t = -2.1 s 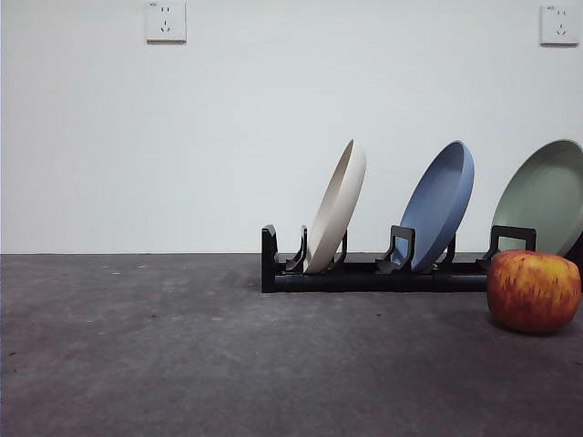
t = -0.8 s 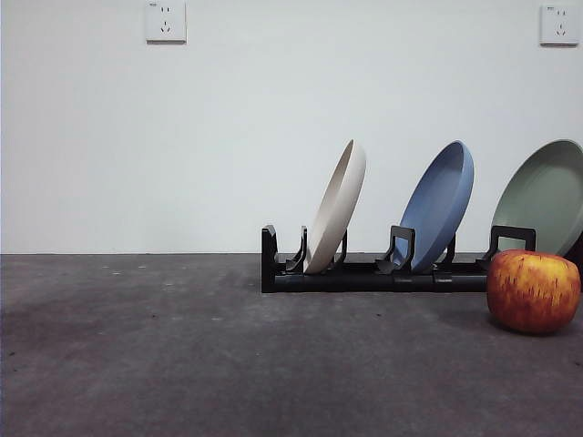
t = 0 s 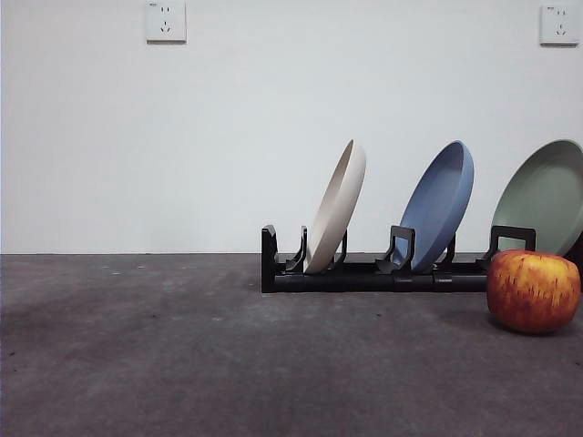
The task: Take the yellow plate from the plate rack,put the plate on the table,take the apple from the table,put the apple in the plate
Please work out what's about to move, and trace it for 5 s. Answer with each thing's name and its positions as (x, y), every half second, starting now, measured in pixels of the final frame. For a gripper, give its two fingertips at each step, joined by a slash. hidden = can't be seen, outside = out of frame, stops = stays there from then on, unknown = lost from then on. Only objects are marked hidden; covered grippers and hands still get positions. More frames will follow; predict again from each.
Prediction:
pale yellow plate: (335, 207) (335, 207) (335, 207) (335, 207) (335, 207) (335, 207) (335, 206) (336, 205) (327, 192) (286, 102) (251, 123)
left gripper: outside outside outside (228, 23)/(269, 7) (303, 126)/(349, 76) (325, 193)/(374, 171) (338, 203)/(375, 193) (351, 193)/(360, 193) (340, 164)/(347, 166) (295, 75)/(302, 77) (254, 100)/(259, 106)

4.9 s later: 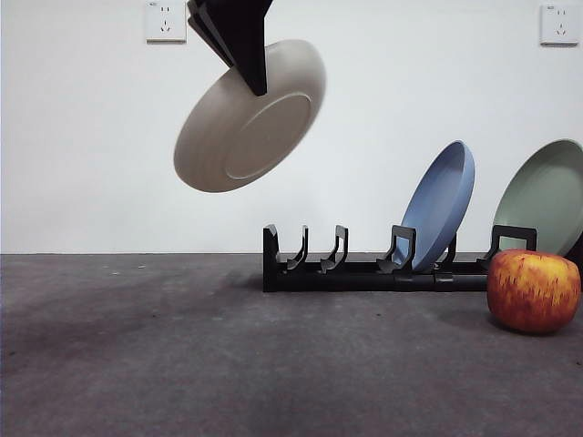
pale yellow plate: (251, 116) (253, 154) (276, 255) (269, 314) (274, 330) stops
left gripper: (256, 90)/(261, 95) (248, 142)/(250, 150) (254, 268)/(255, 278) (246, 324)/(238, 358) (282, 300)/(274, 350) (357, 121)/(319, 130) outside outside outside outside outside
right gripper: outside outside outside outside outside outside outside outside outside (499, 168)/(581, 187) (490, 279)/(577, 282)

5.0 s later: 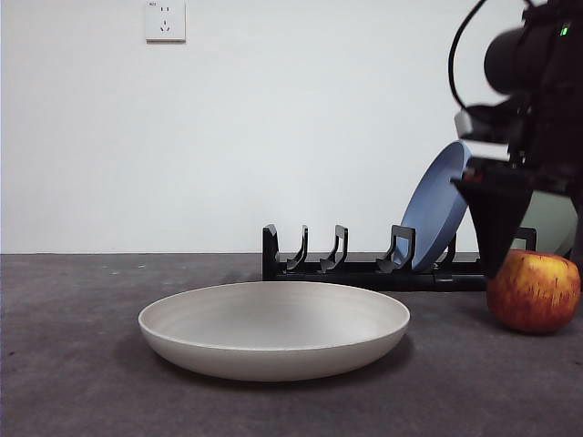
red and yellow apple: (534, 291) (524, 265) (448, 160) (311, 221) (298, 295) stops
right gripper: (490, 278)/(578, 282) (489, 271)/(561, 262) (415, 163)/(488, 160) (278, 229)/(349, 220) (263, 287)/(338, 272) (265, 240)/(350, 238) (365, 62)/(454, 101) outside outside outside outside

